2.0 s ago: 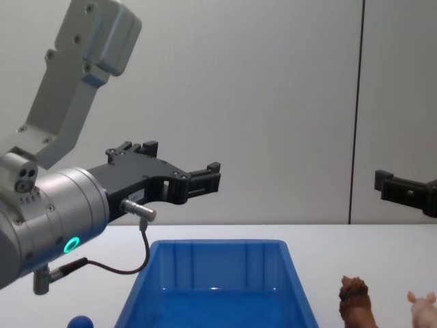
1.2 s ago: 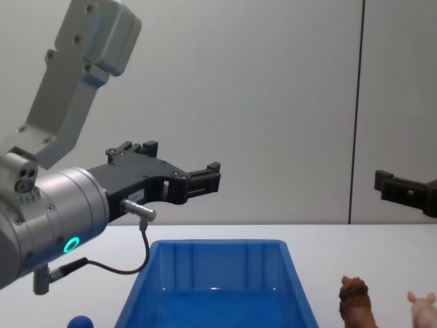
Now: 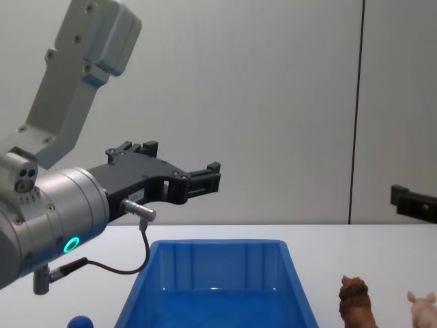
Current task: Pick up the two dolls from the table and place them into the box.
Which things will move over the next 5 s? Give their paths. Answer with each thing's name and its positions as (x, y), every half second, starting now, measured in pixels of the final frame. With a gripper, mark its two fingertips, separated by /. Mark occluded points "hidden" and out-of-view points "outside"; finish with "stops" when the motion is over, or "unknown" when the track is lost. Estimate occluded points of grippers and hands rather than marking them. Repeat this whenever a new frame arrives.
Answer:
pink toy pig: (427, 318) (427, 318) (427, 318) (426, 318) (426, 318) (421, 292) (404, 258) (351, 212) (268, 253) (209, 326) (204, 327)
robot's right gripper: (394, 198)/outside (415, 233)/outside (416, 279)/outside (410, 317)/outside outside outside (399, 271)/(424, 267) (342, 224)/(364, 220) (261, 223)/(283, 219) (205, 238)/(251, 232) (224, 230)/(279, 221)

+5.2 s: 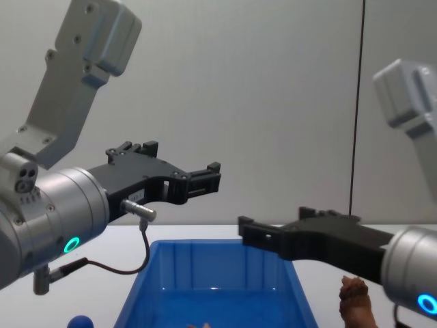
brown toy lion: (358, 310) (358, 310) (358, 310) (358, 310) (358, 310) (354, 306) (348, 299) (320, 246) (266, 213) (192, 315) (196, 315)
robot's right gripper: (239, 227)/(296, 217) (293, 239)/(355, 229) (324, 269)/(390, 260) (336, 298)/(404, 290) (333, 321)/(397, 315) outside (337, 320)/(358, 318) (313, 261)/(333, 258) (256, 233)/(276, 228) (212, 247)/(257, 236) (239, 232)/(295, 220)

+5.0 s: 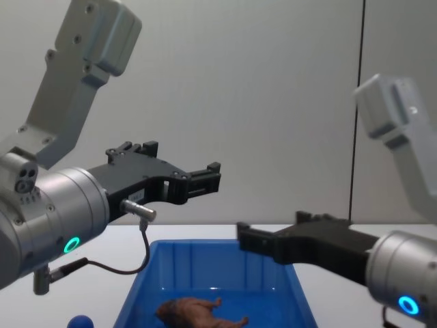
robot's left gripper: (153, 150)/(211, 171) (153, 150)/(211, 171) (153, 150)/(211, 171) (139, 153)/(198, 173) (84, 179)/(146, 197) (50, 213)/(112, 231) (46, 246)/(105, 266) (43, 275)/(100, 296) (43, 295)/(99, 316) (52, 311)/outside (64, 323)/outside
robot's right gripper: (239, 232)/(295, 220) (294, 219)/(354, 210) (318, 217)/(380, 209) (324, 216)/(388, 208) stops

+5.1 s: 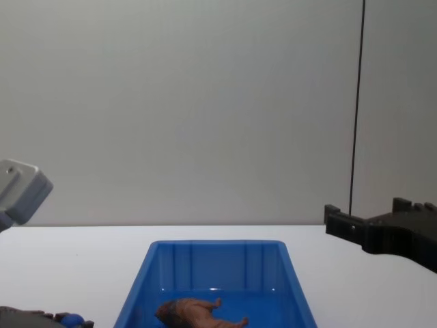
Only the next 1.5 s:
blue rounded toy: (74, 327) (82, 290) (113, 213) (164, 178)
robot's left gripper: (65, 322)/outside (74, 276)/(88, 281) (108, 199)/(117, 203) (154, 160)/(170, 167)

